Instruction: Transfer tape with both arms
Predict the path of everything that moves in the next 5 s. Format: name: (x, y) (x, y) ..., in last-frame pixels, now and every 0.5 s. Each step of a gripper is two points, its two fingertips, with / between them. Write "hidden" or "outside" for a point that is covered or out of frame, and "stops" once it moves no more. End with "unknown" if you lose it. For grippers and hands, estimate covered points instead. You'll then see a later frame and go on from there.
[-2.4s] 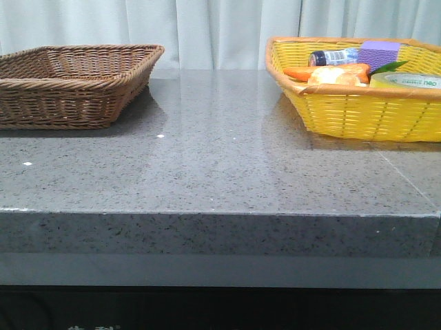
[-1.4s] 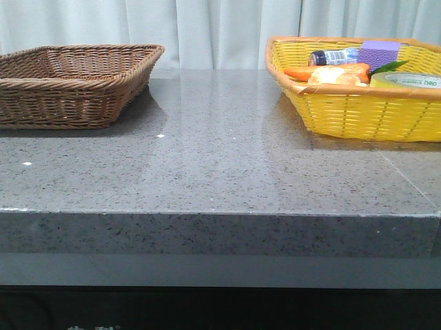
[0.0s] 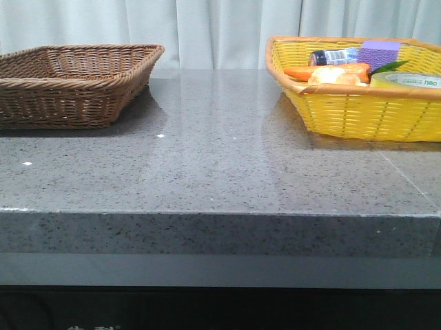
yellow tape roll: (410, 89) (410, 89) (410, 89) (410, 89) (410, 89) (400, 47) (367, 2) (224, 18) (216, 79) (213, 117) (218, 118)
robot's right gripper: outside outside outside outside (436, 101)/outside outside outside outside (214, 84)/(218, 75) (201, 85)/(210, 71) outside

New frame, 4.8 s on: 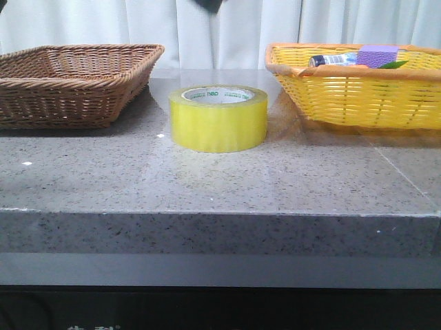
yellow tape roll: (218, 118) (218, 118) (218, 118) (218, 118) (218, 118) (218, 118) (211, 93) (188, 33) (98, 38) (49, 54) (59, 75)
robot's left gripper: outside outside outside outside (211, 72)/(220, 92) (220, 124)/(228, 144) (221, 122)/(225, 131) (200, 41)/(206, 50) (94, 11)/(109, 16) (75, 57)/(90, 59) (72, 62)/(103, 66)

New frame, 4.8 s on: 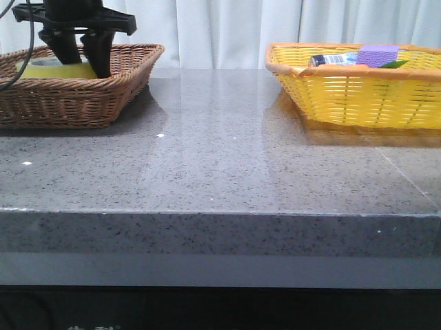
robot's left gripper: (76, 73)/(96, 76) outside outside outside stops

